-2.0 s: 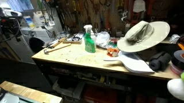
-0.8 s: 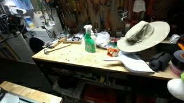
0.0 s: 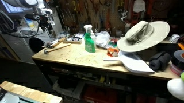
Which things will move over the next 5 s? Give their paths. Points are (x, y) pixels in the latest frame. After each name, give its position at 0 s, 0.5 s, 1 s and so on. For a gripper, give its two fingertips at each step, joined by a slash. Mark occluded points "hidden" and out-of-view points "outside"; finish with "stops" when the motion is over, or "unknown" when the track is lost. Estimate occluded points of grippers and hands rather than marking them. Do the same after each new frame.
gripper: (51, 34)/(45, 32) (57, 32)/(52, 30) (58, 32)/(53, 30) (58, 32)/(53, 30) (60, 33)/(56, 30) (63, 35)/(60, 32) (65, 36)/(62, 33) (65, 36)/(63, 34) (66, 36)/(64, 34) (65, 35)/(65, 35) (65, 35)/(64, 35)

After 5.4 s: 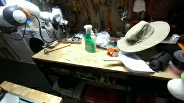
clear plastic jar of hardware: (62, 35) (62, 35) (62, 34) (60, 33) (58, 32) (57, 32) (56, 33) (60, 37) (64, 40) (68, 43) (71, 48)
gripper: (65, 35)/(64, 35) (64, 34)/(64, 34) (64, 33)/(64, 32) (62, 31)/(62, 30) (61, 31)/(61, 31) (61, 33)/(61, 33) (59, 35)/(59, 35) (59, 38)/(58, 38) (61, 41)/(61, 41) (65, 45)/(65, 44) (68, 49)/(68, 49)

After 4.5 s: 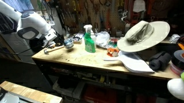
clear plastic jar of hardware: (68, 43) (72, 48) stops
gripper: (65, 45)/(65, 45) (68, 49)/(68, 49) (69, 51)/(70, 49) (68, 49)/(71, 43) (64, 45)/(67, 38) (64, 39)/(65, 32) (65, 38)/(64, 32) (66, 39)/(65, 34) (68, 43)/(67, 38) (72, 44)/(70, 39) (74, 44)/(73, 41)

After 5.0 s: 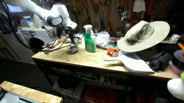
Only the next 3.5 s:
gripper: (74, 44)/(73, 41) (75, 43)/(75, 42) (75, 40)/(75, 40) (71, 32)/(71, 32) (68, 30)/(68, 30) (69, 32)/(69, 32) (69, 35)/(69, 34) (71, 38)/(70, 36)

